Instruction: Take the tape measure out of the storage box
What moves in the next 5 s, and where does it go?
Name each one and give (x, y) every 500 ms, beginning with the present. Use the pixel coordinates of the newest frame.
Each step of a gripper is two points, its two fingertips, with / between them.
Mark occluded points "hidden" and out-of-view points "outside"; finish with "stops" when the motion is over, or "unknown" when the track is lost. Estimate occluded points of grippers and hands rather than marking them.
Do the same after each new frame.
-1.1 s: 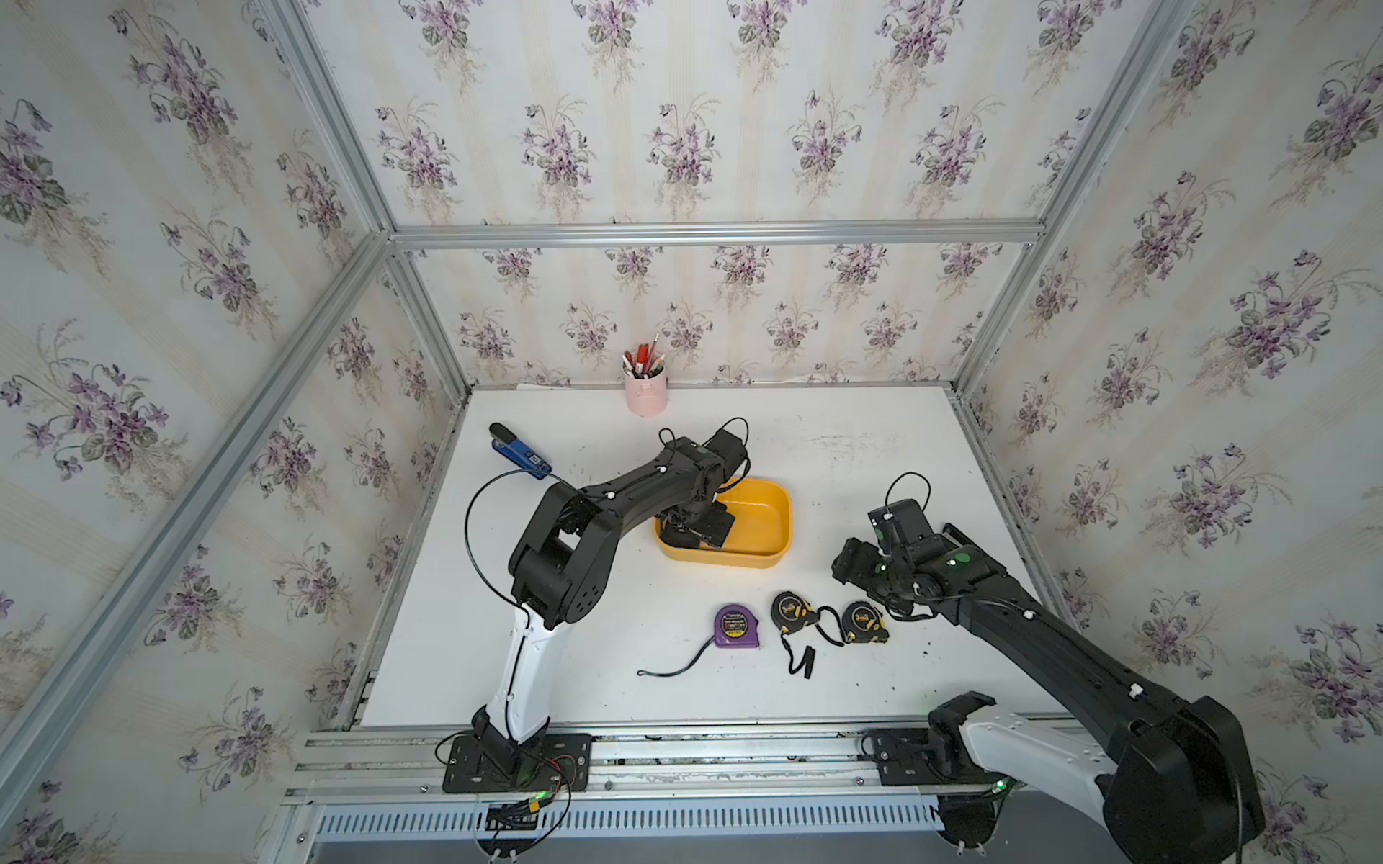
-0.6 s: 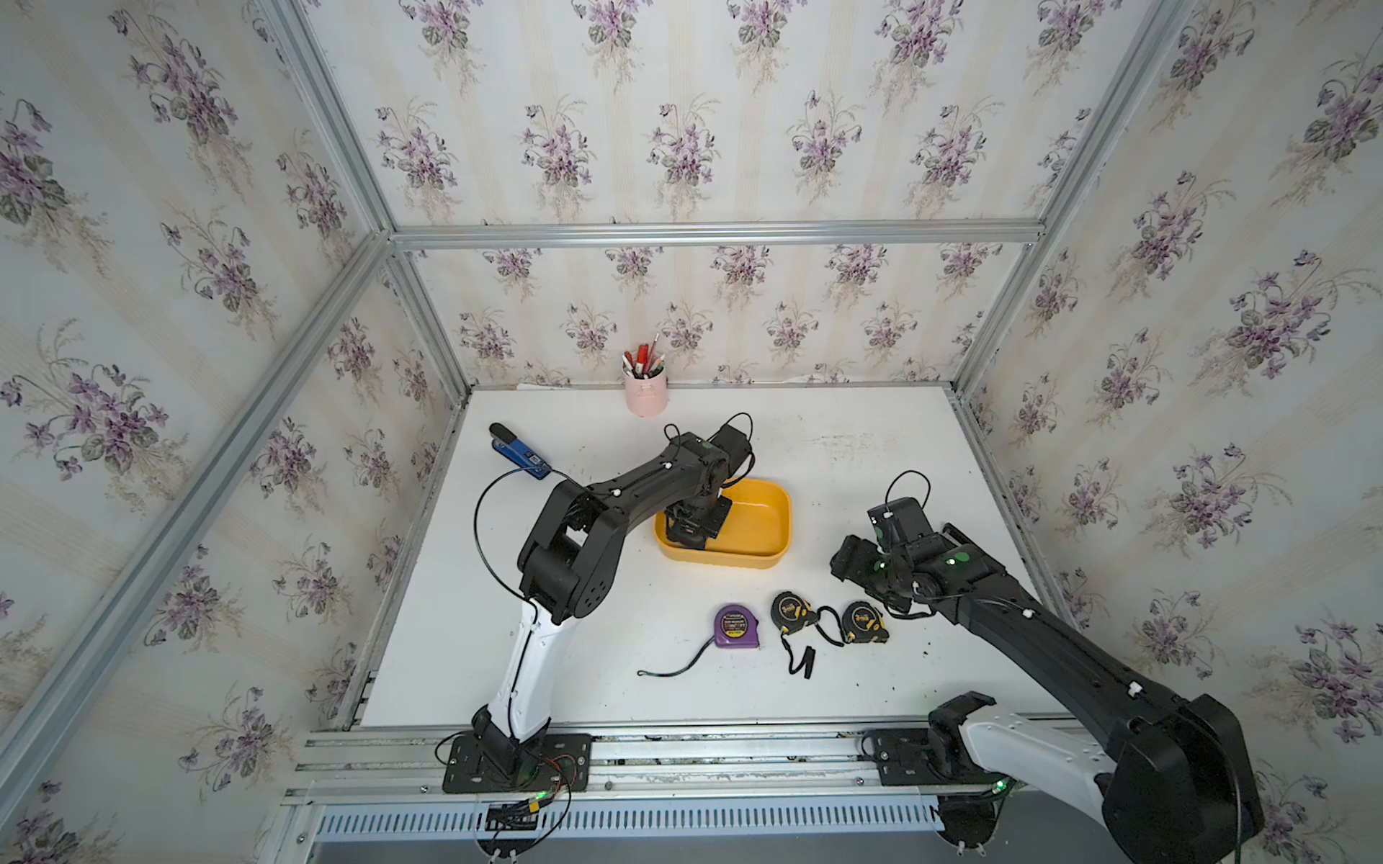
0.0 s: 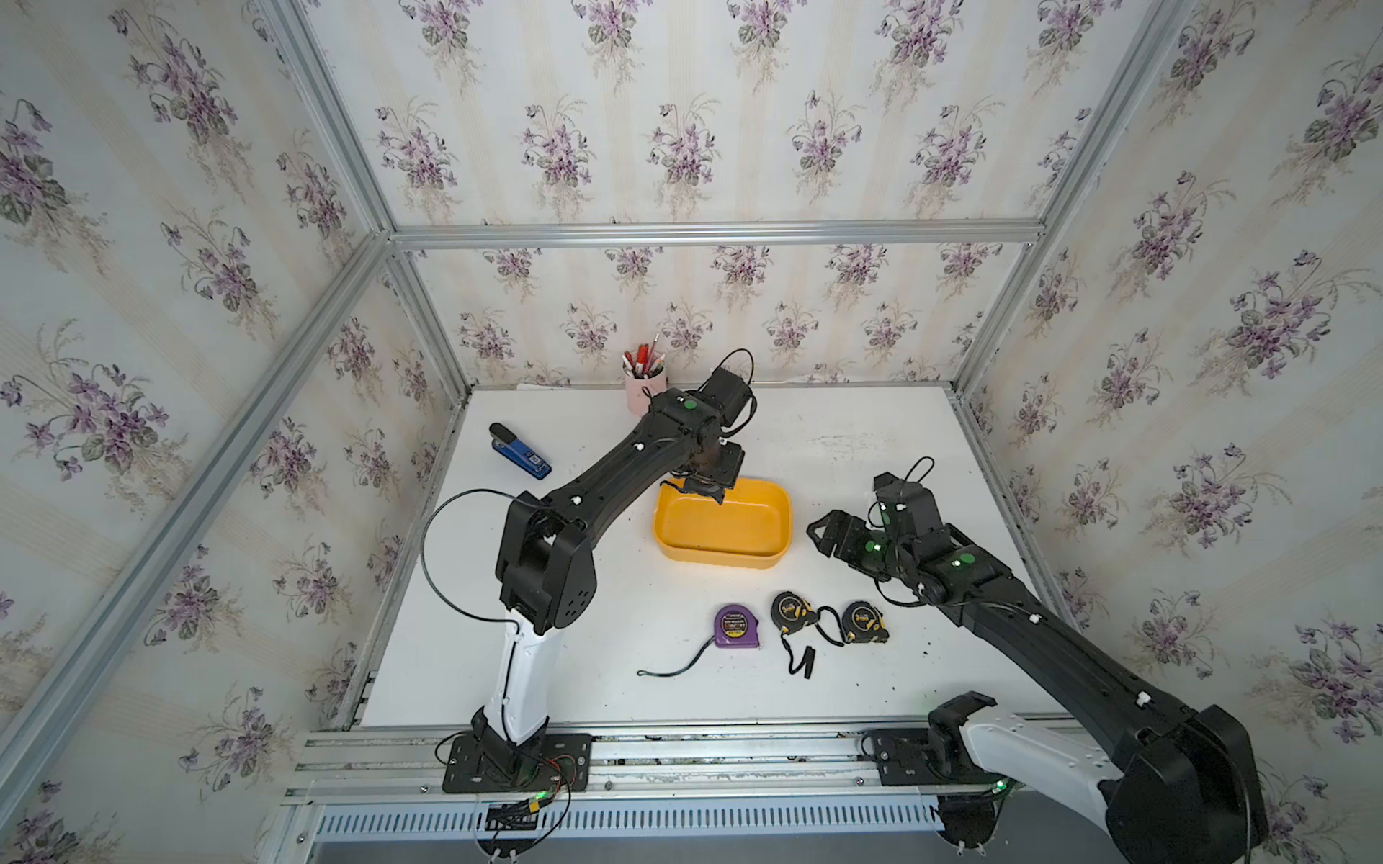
black tape measure with strap: (705, 480) (743, 472) (769, 469) (769, 469) (791, 475) (847, 551) (823, 557) (819, 562) (825, 575) stops
robot's left gripper: (694, 466)/(728, 477) (732, 460)/(767, 450) (755, 465)/(787, 449) (754, 467)/(786, 451) (750, 469)/(797, 447) (717, 462)/(768, 452) (698, 471)/(751, 465) (691, 475)/(745, 471) (674, 468)/(728, 468) (563, 465)/(619, 473) (514, 508)/(569, 507)
robot's right gripper: (809, 529)/(845, 547) (783, 491)/(809, 498) (768, 479)/(792, 484) (765, 469)/(776, 470) (788, 479)/(803, 483) (836, 546)/(856, 555) (812, 555)/(830, 565) (808, 558)/(833, 572) (824, 542)/(870, 568) (865, 457)/(919, 473) (897, 485)/(951, 500)

